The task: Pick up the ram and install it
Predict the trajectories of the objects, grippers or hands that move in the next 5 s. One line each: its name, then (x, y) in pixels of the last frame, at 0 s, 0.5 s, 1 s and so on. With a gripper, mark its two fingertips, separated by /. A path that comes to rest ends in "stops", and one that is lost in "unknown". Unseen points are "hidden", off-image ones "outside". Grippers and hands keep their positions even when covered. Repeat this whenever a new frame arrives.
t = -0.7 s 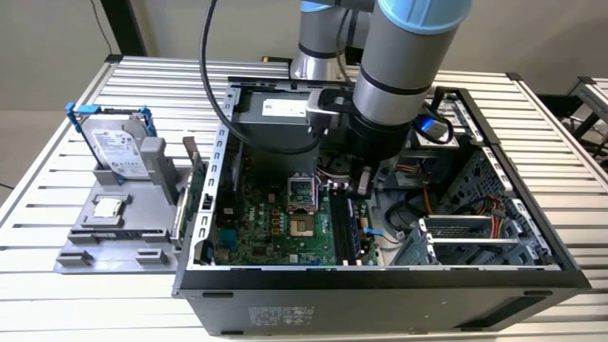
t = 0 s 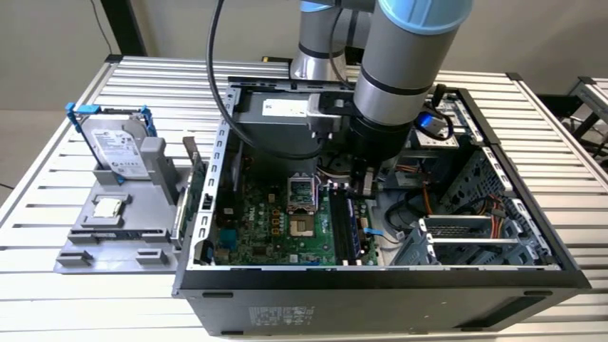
gripper: (353, 196)/(353, 196) (354, 196)/(354, 196) (354, 196)/(354, 196) (354, 197)/(354, 197) (354, 197)/(354, 197) (355, 198)/(355, 198) (356, 199)/(356, 199) (355, 202)/(355, 202) (354, 205)/(354, 205) (354, 209)/(354, 209) (353, 211)/(353, 211)

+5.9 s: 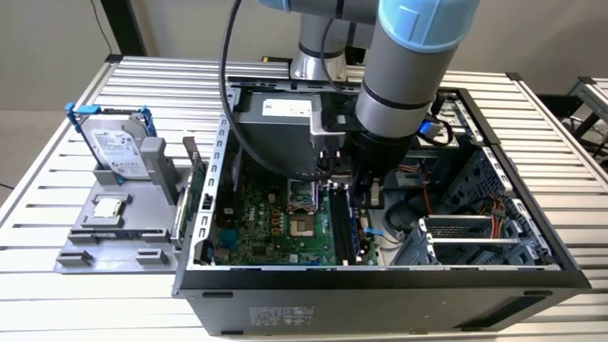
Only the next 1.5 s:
gripper: (356, 203)/(356, 203) (357, 199)/(357, 199) (359, 195)/(359, 195) (361, 191)/(361, 191)

